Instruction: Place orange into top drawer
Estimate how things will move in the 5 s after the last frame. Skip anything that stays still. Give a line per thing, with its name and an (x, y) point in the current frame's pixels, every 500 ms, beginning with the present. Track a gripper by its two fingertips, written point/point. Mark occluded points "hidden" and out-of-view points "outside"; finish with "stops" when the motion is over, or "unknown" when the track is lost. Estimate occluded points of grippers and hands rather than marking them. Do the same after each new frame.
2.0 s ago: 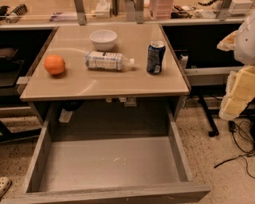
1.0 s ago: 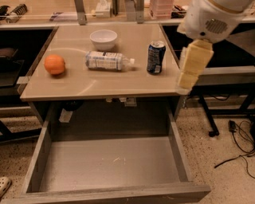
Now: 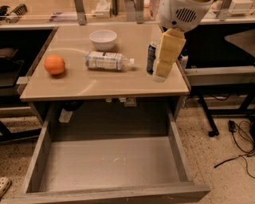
robot gripper with yellow fingers: (159, 80)/(157, 22) (135, 64)/(138, 10) (117, 48)/(122, 1) (103, 47)/(108, 3) (98, 47)/(102, 4) (89, 50)/(93, 8) (80, 51)/(82, 11) (70, 53)/(74, 14) (61, 55)/(65, 17) (53, 60)/(58, 23) (49, 64)/(54, 27)

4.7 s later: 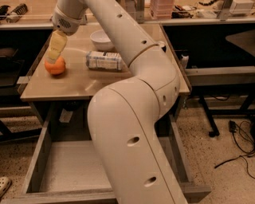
orange: (55, 65) (55, 65) (55, 65) (55, 65) (55, 65) (55, 64) (55, 64) (54, 63) (52, 61) (52, 63) (54, 74)
robot gripper with yellow fingers: (50, 62)/(55, 25) (48, 65)/(53, 28) (48, 68)/(52, 33) (48, 72)/(52, 38) (48, 76)/(52, 43) (49, 77)/(51, 58) (51, 76)/(51, 61) (50, 75)/(50, 61) (48, 73)/(48, 59) (47, 75)/(48, 61) (49, 86)/(49, 71)

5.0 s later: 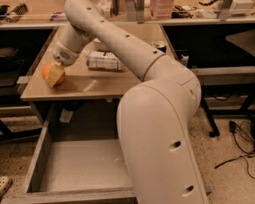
orange: (54, 74) (56, 76) (58, 78) (61, 93) (61, 104) (60, 112) (63, 122) (67, 134) (70, 140) (75, 145) (84, 152)
robot gripper with yellow fingers: (49, 86)/(49, 71) (50, 88)/(51, 74) (51, 91)/(53, 76) (51, 107)/(54, 91) (50, 118)/(53, 102) (49, 125)/(52, 109) (51, 135)/(54, 120) (54, 146)/(58, 131) (57, 152)/(61, 137) (62, 156)/(66, 142) (72, 161)/(75, 148)

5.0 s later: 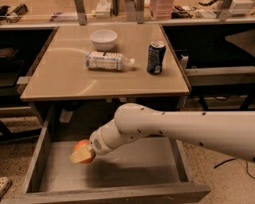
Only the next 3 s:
orange: (84, 152) (92, 157) (96, 159) (97, 161) (99, 162) (94, 169) (88, 177)
robot gripper with yellow fingers: (72, 161)/(75, 148) (80, 165)/(83, 152) (84, 167)/(87, 154) (85, 168)/(88, 155) (87, 169)/(90, 156) (82, 171)/(87, 150) (76, 173)/(85, 144)

